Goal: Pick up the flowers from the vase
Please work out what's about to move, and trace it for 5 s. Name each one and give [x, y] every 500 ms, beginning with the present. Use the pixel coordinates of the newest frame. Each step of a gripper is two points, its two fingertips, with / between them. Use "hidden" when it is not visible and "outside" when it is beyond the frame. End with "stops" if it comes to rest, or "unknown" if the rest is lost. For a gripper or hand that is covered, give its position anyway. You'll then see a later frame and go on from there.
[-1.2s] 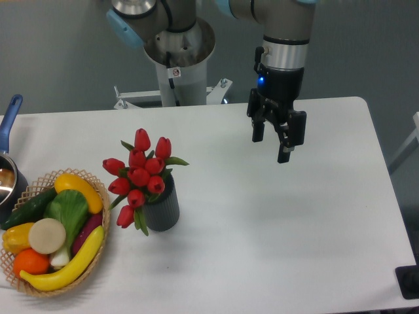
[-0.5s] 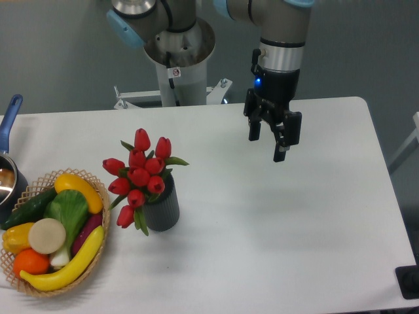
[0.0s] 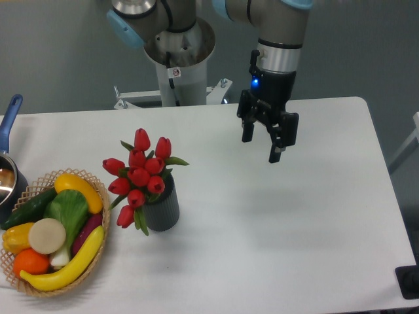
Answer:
gripper: [273, 160]/[247, 142] [253, 165]/[225, 145] [229, 172]/[195, 151] [218, 175]/[186, 152] [188, 180]/[159, 155] [166, 186]/[139, 158] [161, 190]/[135, 161] [163, 192]/[137, 163] [163, 192]/[138, 163] [163, 194]/[138, 165] [157, 193]/[139, 172]

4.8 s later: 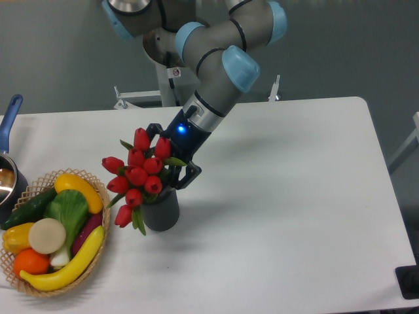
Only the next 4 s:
red tulip bouquet: [140, 178] [139, 177] [137, 177] [141, 169] [151, 154] [161, 139] [175, 127] [197, 121] [209, 118]
gripper: [160, 194]/[138, 169] [153, 192]/[138, 174] [152, 191]/[139, 175] [153, 185]/[140, 170] [159, 173]/[144, 157] [165, 160]/[148, 143] [176, 153]/[157, 136] [196, 147]/[175, 130] [215, 144]/[196, 130]

